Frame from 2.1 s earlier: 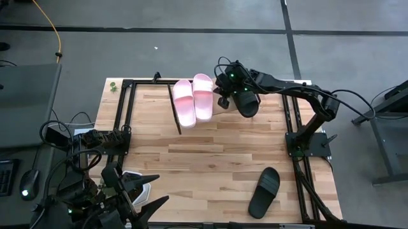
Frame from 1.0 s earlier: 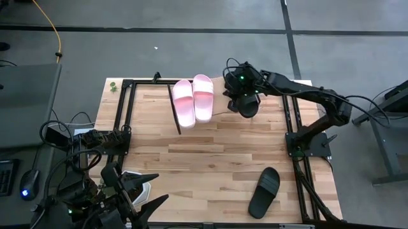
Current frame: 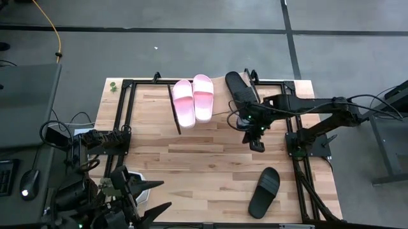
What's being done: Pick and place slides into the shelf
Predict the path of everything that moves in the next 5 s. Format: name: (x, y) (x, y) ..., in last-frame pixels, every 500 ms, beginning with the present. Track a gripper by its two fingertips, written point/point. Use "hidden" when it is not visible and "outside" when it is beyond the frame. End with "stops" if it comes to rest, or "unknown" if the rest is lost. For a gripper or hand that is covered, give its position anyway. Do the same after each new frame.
robot's left gripper: (165, 183)/(171, 202) (169, 192)/(173, 211) (170, 194)/(173, 214) (170, 194)/(173, 214) (170, 194)/(173, 213) (178, 189)/(181, 207) (178, 189)/(180, 208) stops
robot's right gripper: (243, 143)/(243, 143) (250, 158)/(250, 158) (253, 175)/(253, 175) (260, 198)/(260, 196) (263, 201)/(263, 192) (262, 191)/(262, 182) (263, 187)/(263, 178) (269, 179)/(271, 170) (271, 169)/(273, 160) (272, 167)/(273, 161) (271, 173)/(273, 168)

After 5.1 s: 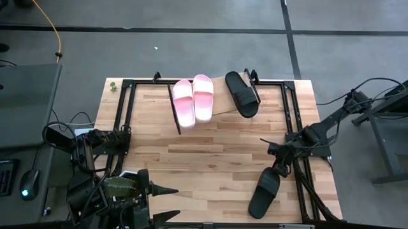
black slide sandal: (264, 193) (264, 193) (264, 195) (263, 197) (261, 198) (247, 194) (230, 174) (220, 154) (209, 134) (206, 115) (208, 104)
robot's left gripper: (179, 192)/(180, 211) (179, 192)/(180, 211) (179, 192)/(180, 211) (179, 193)/(180, 212) (179, 192)/(181, 211) (179, 192)/(181, 211) (179, 192)/(181, 211) (179, 192)/(181, 211) (179, 191)/(181, 211) (179, 192)/(181, 210) (173, 180)/(176, 200)
robot's right gripper: (272, 174)/(273, 169) (270, 180)/(272, 174) (267, 187)/(269, 181) (267, 188)/(267, 186) (262, 184)/(262, 184) (250, 182)/(250, 182) (240, 173)/(240, 173) (235, 154)/(235, 154) (219, 141)/(219, 141) (215, 124)/(215, 124) (212, 115)/(212, 115)

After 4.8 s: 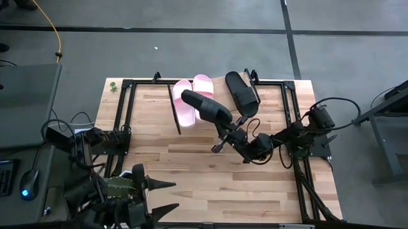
black slide sandal: (207, 107) (209, 100) (215, 89) (220, 85) (217, 86) (219, 84) (219, 85) (217, 85) (214, 83) (215, 81) (207, 84)
robot's left gripper: (176, 185)/(179, 204) (167, 177)/(169, 198) (152, 183)/(152, 205) stops
robot's right gripper: (213, 119)/(213, 119) (213, 111)/(213, 111) (217, 94)/(217, 94) (220, 91)/(220, 91) (217, 90)/(217, 90) (218, 90)/(218, 90) (222, 97)/(222, 97) (213, 99)/(213, 99) (208, 98)/(209, 98) (205, 98)/(211, 96) (202, 96)/(210, 94)

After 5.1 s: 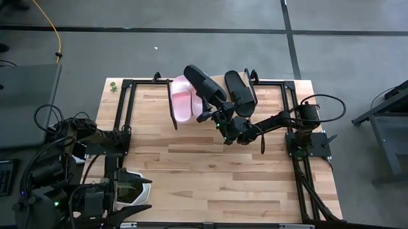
black slide sandal: (205, 85) (203, 85) (201, 86) (200, 87) (198, 87) (199, 87) (201, 87) (200, 87) (200, 88) (199, 88) (193, 88)
robot's left gripper: (153, 183)/(152, 205) (153, 160)/(157, 179) (164, 101)/(170, 117) (184, 70)/(188, 84) (195, 63)/(197, 72) (193, 71)/(194, 78) (192, 83)/(193, 89) (197, 87)/(197, 94) (199, 91)/(199, 92) (199, 91)/(199, 92) (192, 91)/(192, 91)
robot's right gripper: (202, 96)/(211, 94) (200, 98)/(208, 94) (197, 100)/(204, 96) (196, 101)/(203, 96) (195, 100)/(203, 95) (200, 96)/(209, 91) (199, 96)/(208, 92) (198, 97)/(207, 92) (197, 99)/(206, 93) (200, 104)/(209, 98) (205, 110)/(214, 102)

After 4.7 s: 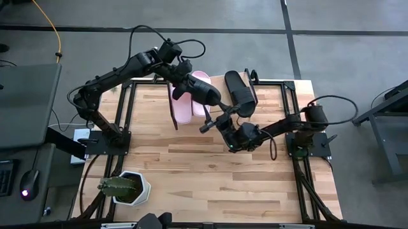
black slide sandal: (198, 88) (189, 88) (183, 104) (179, 124) (181, 136) (184, 142) (186, 147) (186, 150) (186, 150) (186, 147) (192, 131)
robot's left gripper: (198, 92)/(198, 92) (188, 91)/(188, 92) (179, 106)/(179, 106) (175, 124)/(175, 124) (175, 136)/(175, 136) (180, 140)/(180, 140) (182, 148)/(182, 148) (183, 149)/(183, 149) (184, 149)/(184, 149) (187, 144)/(187, 145) (190, 132)/(188, 138)
robot's right gripper: (203, 104)/(212, 98) (203, 118)/(211, 109) (200, 134)/(204, 123) (201, 147)/(201, 136) (202, 152)/(202, 143) (203, 156)/(203, 148) (202, 159)/(201, 151) (199, 166)/(198, 157) (198, 164)/(197, 159) (198, 160)/(198, 159) (198, 147)/(198, 147)

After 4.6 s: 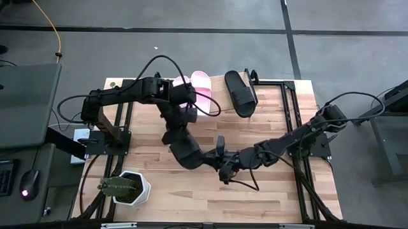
black slide sandal: (186, 147) (193, 127) (201, 107) (209, 91) (213, 92) (217, 93) (220, 95) (220, 101) (222, 98) (221, 96) (222, 95)
robot's left gripper: (188, 142)/(187, 143) (190, 126)/(189, 134) (188, 102)/(189, 114) (187, 95)/(186, 106) (184, 96)/(184, 108) stops
robot's right gripper: (198, 158)/(198, 157) (198, 143)/(198, 143) (208, 122)/(208, 122) (214, 101)/(215, 101) (219, 92)/(219, 92) (221, 101)/(221, 101) (225, 110)/(225, 110) (227, 117)/(227, 117) (229, 112)/(229, 111) (227, 115)/(227, 112) (228, 119)/(227, 109)

